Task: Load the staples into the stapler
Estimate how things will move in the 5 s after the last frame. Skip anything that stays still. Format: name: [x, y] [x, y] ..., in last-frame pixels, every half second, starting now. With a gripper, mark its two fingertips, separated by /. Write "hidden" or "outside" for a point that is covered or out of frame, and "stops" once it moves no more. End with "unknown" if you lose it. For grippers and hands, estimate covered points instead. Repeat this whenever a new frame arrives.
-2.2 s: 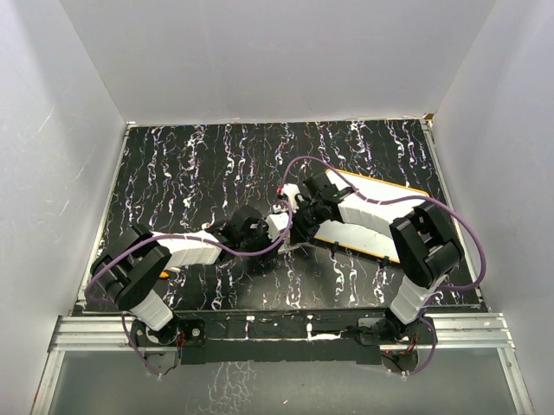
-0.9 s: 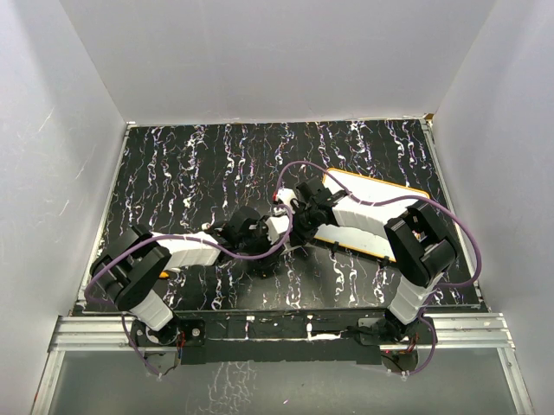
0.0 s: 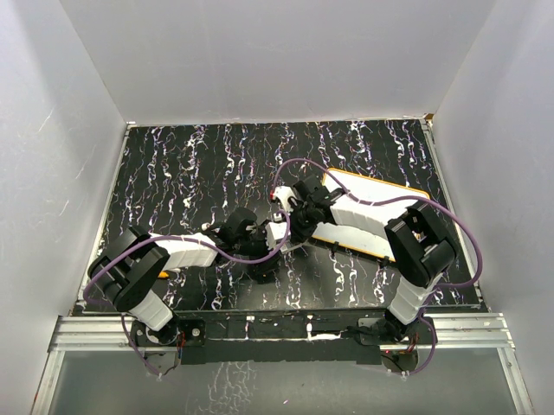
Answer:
robot's left gripper: [274, 248]/[280, 266] [275, 250]/[280, 268] [275, 250]/[280, 269] [275, 250]/[280, 269] [275, 250]/[280, 269] [274, 250]/[279, 270] [260, 240]/[266, 260] [238, 247]/[244, 268] [234, 250]/[240, 271] stops
robot's right gripper: [291, 241]/[294, 237] [293, 245]/[296, 241] [293, 243]/[295, 240] [293, 242]/[294, 240] [291, 242]/[292, 240] [291, 239]/[292, 237] [280, 230]/[280, 229] [267, 242]/[268, 241] [266, 246]/[268, 244] [268, 245]/[270, 239] [268, 243]/[271, 234]

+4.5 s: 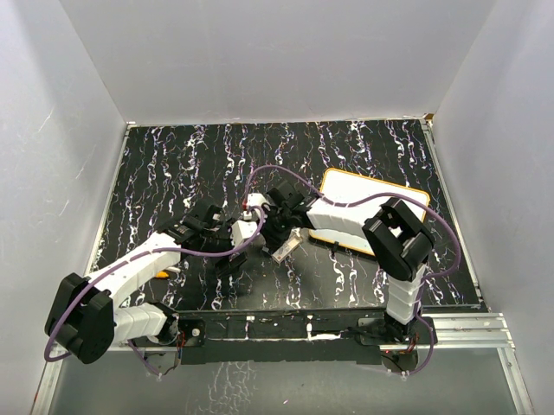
robot's left gripper: [233, 250]/[239, 271] [233, 249]/[239, 270] [232, 248]/[239, 270] [231, 248]/[239, 269] [231, 250]/[238, 271] [231, 250]/[238, 271] [231, 250]/[238, 271] [231, 250]/[238, 271] [235, 193]/[246, 210] [252, 171]/[258, 178] [255, 173]/[257, 173]
robot's right gripper: [268, 244]/[270, 239] [268, 242]/[271, 233] [269, 243]/[270, 234] [270, 246]/[272, 237] [269, 246]/[271, 238] [269, 244]/[269, 240] [268, 245]/[268, 241] [273, 236]/[273, 233] [271, 210]/[272, 207] [267, 192]/[268, 190] [261, 186]/[262, 185]

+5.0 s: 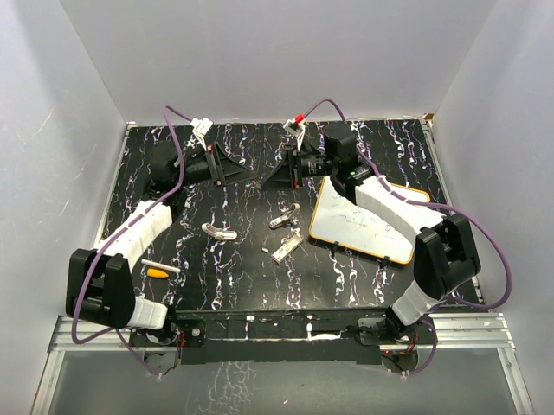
silver staple strip: [258, 187] [256, 183] [278, 262] [282, 279] [282, 279] hidden hidden hidden hidden hidden hidden
robot's left gripper: [255, 173]/[257, 173] [255, 176]/[257, 175] [255, 178]/[257, 177] [241, 185]/[250, 190] [230, 192]/[242, 200] [223, 189]/[235, 198] stops
robot's right gripper: [260, 186]/[261, 184] [259, 183]/[259, 182] [259, 182]/[259, 181] [275, 202]/[278, 193] [303, 283]/[300, 264] [308, 300]/[299, 278] [303, 302]/[294, 285] [299, 302]/[294, 294] [296, 298]/[293, 293] [298, 293]/[293, 279] [303, 296]/[298, 282]

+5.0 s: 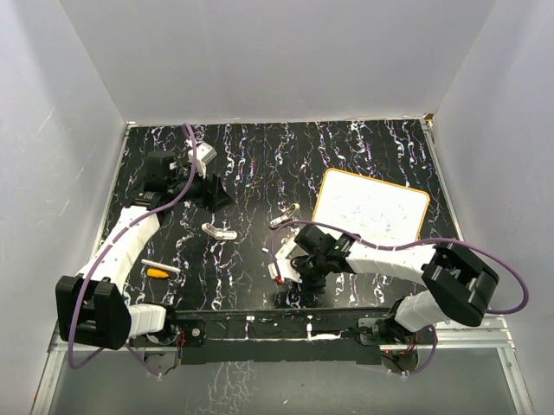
silver staple strip: hidden hidden hidden hidden hidden [264, 201] [262, 197] [259, 191] [259, 185] stops
robot's left gripper: [221, 190]/[234, 199] [221, 191]/[234, 200] [221, 192]/[234, 201] [221, 192]/[234, 201] [227, 193]/[238, 203] [245, 177]/[249, 191] [251, 173]/[251, 184] [255, 177]/[256, 185] [257, 182]/[257, 186] stops
robot's right gripper: [303, 295]/[298, 282] [301, 293]/[298, 285] [299, 293]/[297, 287] [299, 291]/[297, 287] [290, 266]/[290, 262] [267, 199]/[268, 195] [263, 194]/[263, 191] [258, 191]/[258, 189] stops

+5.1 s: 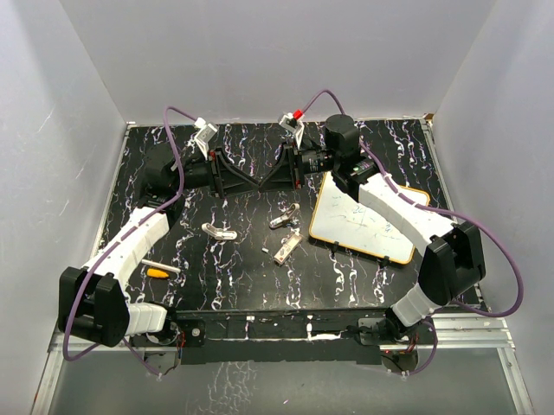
robot's left gripper: [258, 183]/[259, 186] [259, 184]/[259, 187] [259, 184]/[259, 186] [259, 184]/[259, 186] [259, 184]/[259, 185] [258, 184]/[259, 185] [256, 181]/[257, 183] [272, 205]/[273, 207] [283, 217]/[284, 219] stops
robot's right gripper: [258, 187]/[258, 185] [258, 187]/[258, 185] [258, 187]/[258, 185] [258, 188]/[258, 186] [258, 188]/[258, 184] [260, 190]/[260, 185] [285, 182]/[288, 175] [333, 178]/[339, 172] [348, 184]/[354, 178] stops

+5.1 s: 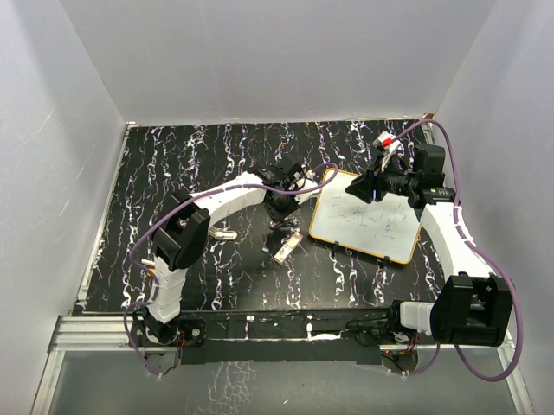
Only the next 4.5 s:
robot's left gripper: [279, 220]/[281, 222] [278, 220]/[280, 223] [279, 217]/[281, 220] [279, 217]/[280, 220] [278, 219]/[280, 221] [278, 220]/[279, 222] [280, 215]/[282, 218] [259, 204]/[261, 206] [230, 187]/[233, 189] [229, 186]/[232, 188]
robot's right gripper: [346, 188]/[352, 182] [346, 190]/[352, 183] [346, 190]/[352, 183] [346, 190]/[352, 183] [346, 190]/[352, 183] [346, 190]/[352, 183] [345, 190]/[351, 183] [320, 187]/[326, 179] [286, 203]/[297, 189] [289, 213]/[300, 201]

